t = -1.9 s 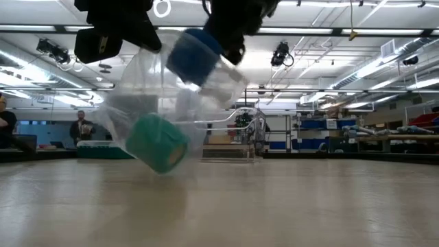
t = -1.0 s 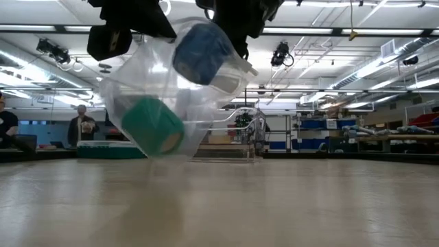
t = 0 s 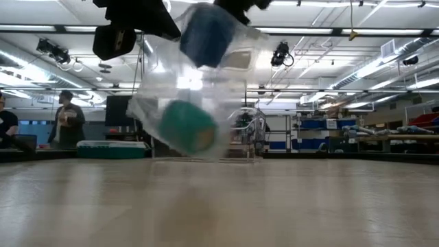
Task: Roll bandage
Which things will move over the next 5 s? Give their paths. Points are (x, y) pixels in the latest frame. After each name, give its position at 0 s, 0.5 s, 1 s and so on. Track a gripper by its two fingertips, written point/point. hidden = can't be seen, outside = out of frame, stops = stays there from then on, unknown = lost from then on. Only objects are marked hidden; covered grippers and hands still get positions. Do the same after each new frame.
clear zip bag: (197, 82) (192, 85) (187, 88) (181, 88) (178, 87) (209, 80) (235, 55) (252, 72) (204, 98) (211, 94) (217, 92)
green bandage roll: (187, 128) (188, 126) (187, 125) (174, 123) (160, 123) (200, 115) (235, 80) (260, 107) (199, 129) (206, 125) (215, 123)
blue bandage roll: (207, 36) (211, 47) (212, 55) (206, 58) (193, 80) (226, 78) (248, 49) (265, 71) (220, 107) (228, 102) (235, 99)
robot's left gripper: (178, 40)/(178, 39) (183, 35)/(183, 34) (181, 35)/(181, 34) (182, 34)/(182, 33) (182, 33)/(183, 32) (192, 22)/(192, 22) (215, 16)/(215, 16) (213, 38)/(213, 38) (204, 48)/(204, 47) (205, 46)/(205, 46) (209, 41)/(209, 41)
robot's right gripper: (218, 21)/(209, 39) (205, 25)/(197, 32) (249, 41)/(242, 52) (243, 44)/(236, 54) (243, 58)/(240, 64) (254, 56)/(253, 57) (258, 9)/(258, 9) (275, 29)/(275, 29) (299, 14)/(296, 23) (315, 57)/(312, 69) (281, 24)/(278, 38)

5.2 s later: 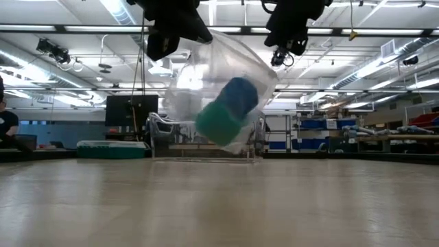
clear zip bag: (219, 91) (224, 105) (230, 107) (233, 107) (235, 109) (237, 110) (212, 115) (208, 116) (212, 115) (215, 113) (217, 109)
green bandage roll: (218, 123) (214, 144) (218, 145) (218, 145) (219, 146) (221, 146) (223, 144) (228, 146) (230, 146) (233, 145) (237, 144)
blue bandage roll: (237, 99) (239, 119) (245, 121) (244, 122) (243, 123) (240, 124) (210, 131) (204, 136) (209, 137) (212, 135) (214, 132)
robot's left gripper: (209, 42)/(210, 41) (209, 66)/(209, 65) (199, 76)/(202, 68) (198, 79)/(203, 69) (197, 83)/(203, 74) (204, 84)/(212, 76) (201, 90)/(213, 80) (215, 93)/(228, 80) (218, 91)/(230, 77) (219, 90)/(232, 76) (221, 88)/(234, 74)
robot's right gripper: (270, 28)/(269, 42) (272, 26)/(271, 40) (271, 46)/(268, 59) (254, 60)/(251, 72) (263, 86)/(263, 93) (253, 96)/(253, 103) (239, 85)/(239, 95) (248, 68)/(248, 77) (239, 66)/(235, 70) (235, 61)/(229, 63) (235, 65)/(235, 65)

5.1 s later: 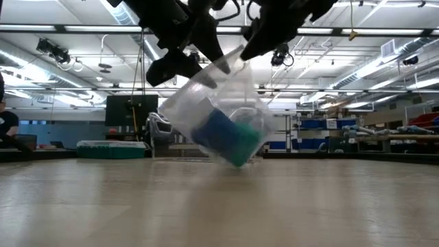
clear zip bag: (218, 108) (257, 94) (278, 72) (286, 42) (293, 13) (296, 7) (298, 8) (288, 15) (267, 48) (267, 56) (263, 60)
green bandage roll: (238, 144) (280, 127) (300, 100) (306, 67) (312, 33) (308, 26) (304, 28) (282, 42) (254, 75) (260, 82) (256, 83)
blue bandage roll: (215, 131) (249, 116) (266, 89) (271, 55) (277, 21) (277, 13) (276, 13) (270, 13) (252, 38) (255, 45) (252, 47)
robot's left gripper: (217, 88)/(230, 73) (201, 51)/(209, 35) (182, 51)/(189, 35) (208, 47)/(216, 31) (228, 44)/(239, 28) (244, 17)/outside outside outside (237, 13)/(237, 13) (239, 17)/(239, 17) (239, 17)/(239, 17)
robot's right gripper: (241, 60)/(241, 60) (271, 35)/(271, 35) (278, 2)/(278, 2) outside outside outside outside outside outside outside outside

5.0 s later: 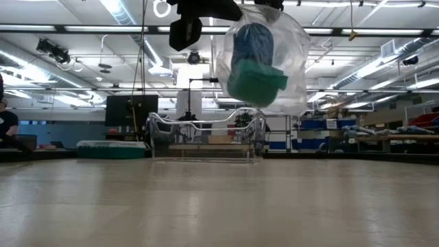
clear zip bag: (263, 60) (257, 62) (263, 60) (270, 61) (267, 66) (264, 68) (263, 68) (262, 67) (260, 69) stops
green bandage roll: (256, 83) (246, 81) (243, 82) (243, 87) (233, 90) (229, 90) (232, 90) (235, 91) (236, 90) stops
blue bandage roll: (252, 47) (252, 45) (255, 45) (258, 50) (254, 56) (252, 58) (254, 57) (256, 56) (256, 59) (258, 61) (259, 61)
robot's right gripper: outside outside/(225, 1) outside/(230, 8) (232, 7)/(232, 7) (248, 19)/(248, 19) (276, 21)/(276, 21) (327, 38)/(327, 38) (344, 39)/(344, 39) (321, 10)/(315, 28) (308, 34)/(303, 48) (311, 16)/(306, 26)

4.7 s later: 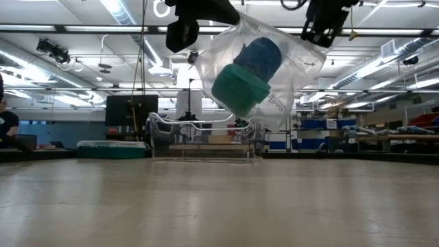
clear zip bag: (258, 70) (257, 70) (258, 70) (260, 69) (259, 71) (258, 64) (255, 65) (245, 85) (230, 109) (211, 129) (211, 130)
green bandage roll: (240, 90) (239, 90) (238, 89) (240, 91) (250, 89) (247, 75) (249, 77) (245, 93) (236, 114) (221, 139) (220, 139)
blue bandage roll: (259, 61) (259, 61) (260, 61) (261, 62) (266, 60) (271, 61) (267, 67) (251, 89) (230, 116) (204, 144) (204, 144)
robot's left gripper: (238, 22)/(238, 21) (238, 21)/(238, 21) (238, 21)/(238, 20) (238, 21)/(238, 20) (239, 20)/(239, 19) (242, 19)/(242, 18) (254, 20)/(254, 20) (235, 58)/(235, 58) (200, 93)/(200, 93) (192, 99)/(201, 95) (219, 67)/(226, 60)
robot's right gripper: (319, 24)/(315, 33) (306, 34)/(301, 44) (307, 49)/(307, 49) (323, 57)/(323, 57) (314, 45)/(313, 49) (301, 28)/(300, 42) (305, 18)/(306, 28) (316, 17)/(318, 27) (316, 15)/(318, 26) (311, 10)/(312, 21) (310, 17)/(312, 27)

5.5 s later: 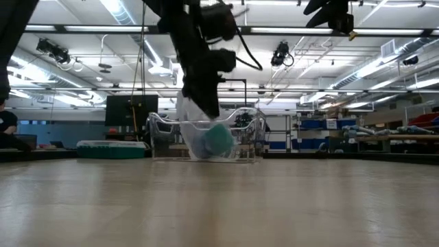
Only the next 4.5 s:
clear zip bag: (210, 131) (213, 132) (214, 130) (215, 132) (216, 134) (213, 134) (210, 134) (209, 137) stops
green bandage roll: (219, 139) (225, 141) (226, 140) (225, 141) (227, 142) (220, 145) (217, 144) stops
robot's left gripper: (214, 116)/(219, 113) (217, 123)/(221, 122) (223, 101)/(227, 97) (215, 129)/(217, 127) (224, 130)/(227, 131) (213, 127)/(215, 124) (200, 87)/(201, 81) (195, 123)/(198, 119) (193, 143)/(197, 141) (202, 103)/(205, 99)
robot's right gripper: (306, 15)/(308, 26) (303, 9)/(306, 21) (301, 10)/(303, 22) (300, 7)/(302, 19) stops

